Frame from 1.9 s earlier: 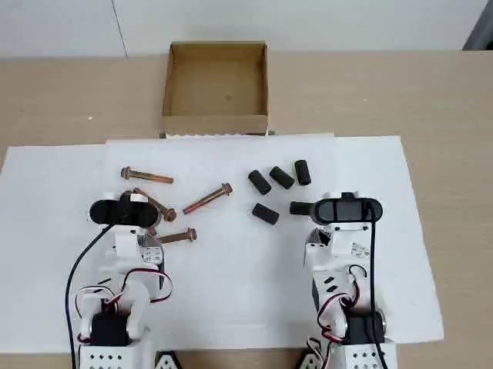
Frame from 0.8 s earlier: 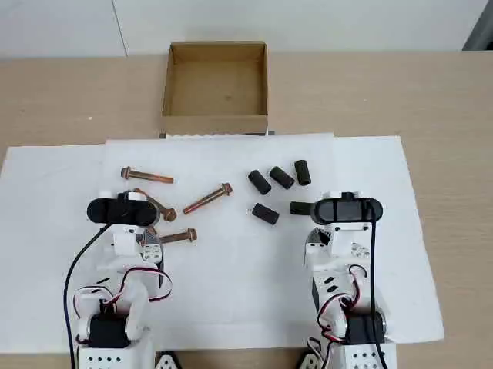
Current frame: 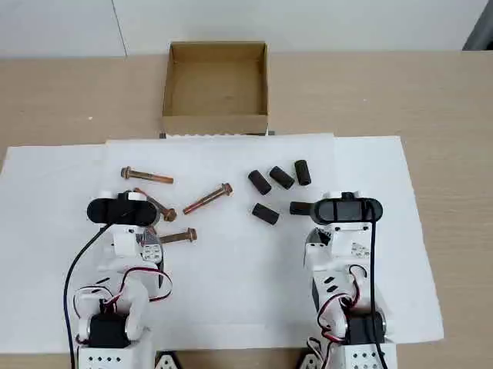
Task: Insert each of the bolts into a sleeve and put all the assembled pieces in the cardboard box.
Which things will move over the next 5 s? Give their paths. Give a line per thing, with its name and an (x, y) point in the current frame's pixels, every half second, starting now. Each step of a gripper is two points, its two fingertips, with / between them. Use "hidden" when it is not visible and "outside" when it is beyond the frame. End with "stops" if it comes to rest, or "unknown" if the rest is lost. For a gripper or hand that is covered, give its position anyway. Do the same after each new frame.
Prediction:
left gripper: (143, 228)/(149, 228) (143, 228)/(149, 228) (143, 228)/(149, 228) (143, 228)/(149, 228) (143, 228)/(149, 228) (143, 228)/(149, 228) (138, 223)/(144, 223) (130, 224)/(136, 224) (124, 216)/(131, 216) (117, 192)/(124, 193) (131, 202)/(138, 204)
right gripper: (317, 228)/(323, 228) (317, 228)/(323, 228) (317, 228)/(323, 228) (317, 228)/(323, 228) (317, 228)/(323, 228) (317, 227)/(323, 227) (320, 224)/(326, 224) (326, 215)/(333, 215) (327, 190)/(333, 190) (316, 162)/(326, 162) (299, 162)/(320, 160)

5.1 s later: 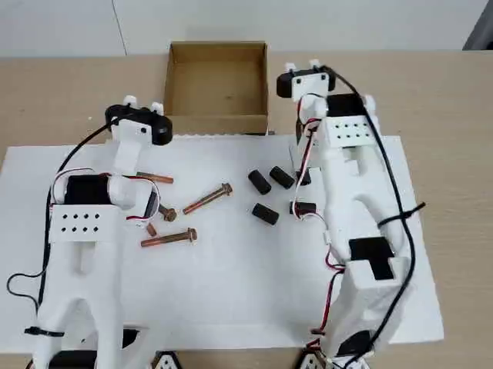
black cylindrical sleeve: (303, 172) (302, 172) (300, 173) (305, 173) (307, 173) (320, 171) (331, 175) (332, 183) (332, 186) (332, 186) hidden
left gripper: (134, 204)/(140, 206) (134, 204)/(140, 206) (134, 204)/(140, 206) (134, 204)/(140, 206) (134, 204)/(140, 206) (143, 176)/(152, 180) (180, 172)/(199, 184) (206, 179)/(224, 194) (209, 185)/(223, 200) (213, 184)/(220, 192) (213, 160)/(220, 165)
right gripper: (295, 161)/(319, 159) (282, 168)/(312, 162) (281, 167)/(311, 161) (288, 171)/(315, 166) (291, 172)/(317, 167) (304, 170)/(329, 167) (317, 173)/(340, 170) (321, 182)/(341, 180) (322, 186)/(341, 183) (323, 183)/(342, 180) (328, 169)/(347, 166)

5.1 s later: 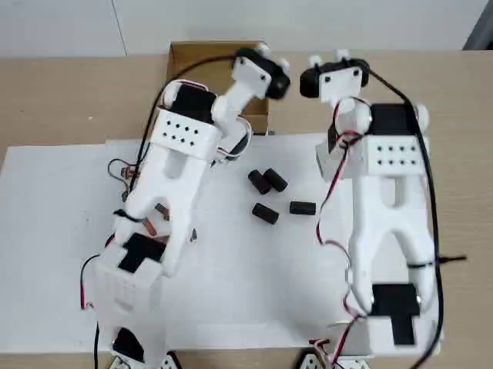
black cylindrical sleeve: hidden hidden (315, 200) (259, 215) (237, 224) (229, 235) (229, 235) (228, 235) (228, 235) (230, 236) (235, 232)
copper-colored flange bolt: hidden (200, 171) (190, 201) (188, 199) (185, 195) (198, 201) (205, 204) (216, 219) (226, 233) (229, 235) (235, 232)
left gripper: (213, 155)/(220, 160) (200, 157)/(208, 160) (185, 181)/(196, 181) (178, 182)/(194, 180) (165, 181)/(182, 176) (177, 188)/(196, 183) (184, 191)/(203, 185) (195, 204)/(214, 200) (205, 218)/(225, 217) (199, 216)/(231, 223) (187, 210)/(223, 222)
right gripper: (329, 166)/(348, 163) (334, 213)/(354, 210) (306, 207)/(326, 202) (252, 219)/(270, 209) (228, 230)/(248, 219) (219, 241)/(239, 228) (217, 239)/(238, 225) (218, 240)/(237, 225) (218, 240)/(237, 225) (219, 240)/(238, 224) (224, 235)/(244, 220)

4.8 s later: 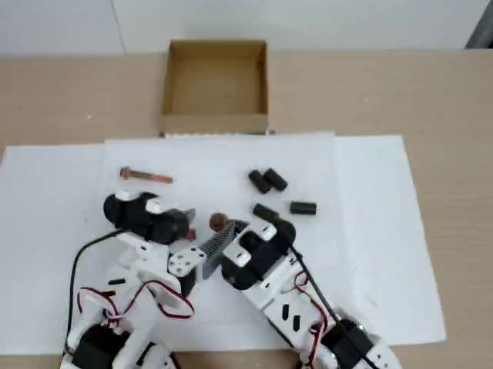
black cylindrical sleeve: (230, 236) (244, 225) (259, 214) (265, 171) (247, 100) (228, 75) hidden hidden hidden hidden (257, 98)
copper-colored flange bolt: (230, 237) (244, 225) (259, 214) (265, 171) (247, 100) (228, 75) hidden hidden hidden hidden (257, 99)
left gripper: (193, 209)/(234, 223) (178, 211)/(206, 220) (163, 214)/(178, 216) (155, 220)/(162, 220) (157, 227)/(164, 228) (158, 228)/(164, 229) (158, 228)/(164, 230) stops
right gripper: (219, 240)/(238, 224) (233, 228)/(253, 215) (247, 216)/(268, 207) (253, 174)/(274, 167) (238, 107)/(257, 99) (224, 87)/(240, 79) (230, 94)/(247, 84) (233, 97)/(253, 85) (243, 111)/(263, 98) (253, 139)/(274, 126) (268, 172)/(287, 159)

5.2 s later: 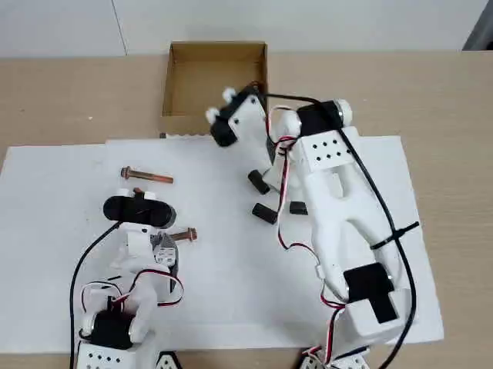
left gripper: (159, 231)/(166, 233) (159, 231)/(166, 233) (159, 231)/(166, 233) (159, 231)/(166, 233) (159, 231)/(166, 233) (159, 231)/(166, 233) (159, 231)/(166, 233) (151, 220)/(157, 221) (150, 218)/(156, 221) (155, 232)/(159, 238) (155, 238)/(160, 251)
right gripper: (275, 187)/(293, 172) (300, 214)/(310, 194) (301, 220)/(309, 198) (301, 221)/(307, 200) (298, 213)/(305, 195) (292, 203)/(302, 188) (302, 200)/(316, 187) (309, 237)/(325, 224) (308, 249)/(325, 236) stops

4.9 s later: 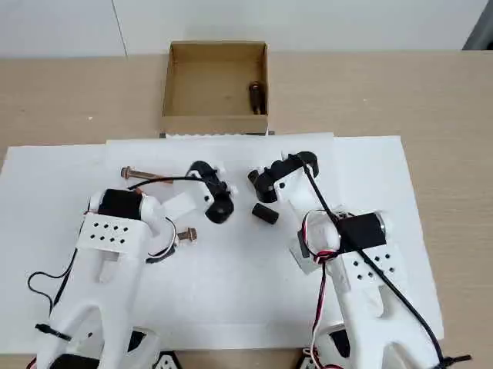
black cylindrical sleeve: hidden hidden hidden hidden hidden hidden (317, 219) (316, 218) (315, 216) (295, 219) (244, 228)
copper-colored flange bolt: (169, 238) (169, 238) (169, 238) (169, 238) (172, 231) (180, 215) (187, 199) (189, 192) (186, 191) (187, 192) (192, 198)
left gripper: (155, 239)/(159, 249) (157, 236)/(164, 260) (165, 230)/(171, 251) (170, 231)/(175, 246) (176, 225)/(179, 236) (183, 207)/(188, 216) (190, 188)/(197, 196) (189, 181)/(199, 187) (183, 182)/(194, 184) (178, 185)/(192, 183) (178, 191)/(193, 185)
right gripper: (306, 249)/(323, 237) (306, 249)/(323, 237) (306, 249)/(323, 237) (306, 249)/(323, 237) (306, 246)/(323, 234) (306, 238)/(325, 227) (306, 229)/(326, 220) (305, 223)/(326, 215) (303, 218)/(325, 212) (282, 220)/(304, 213) (233, 231)/(253, 221)

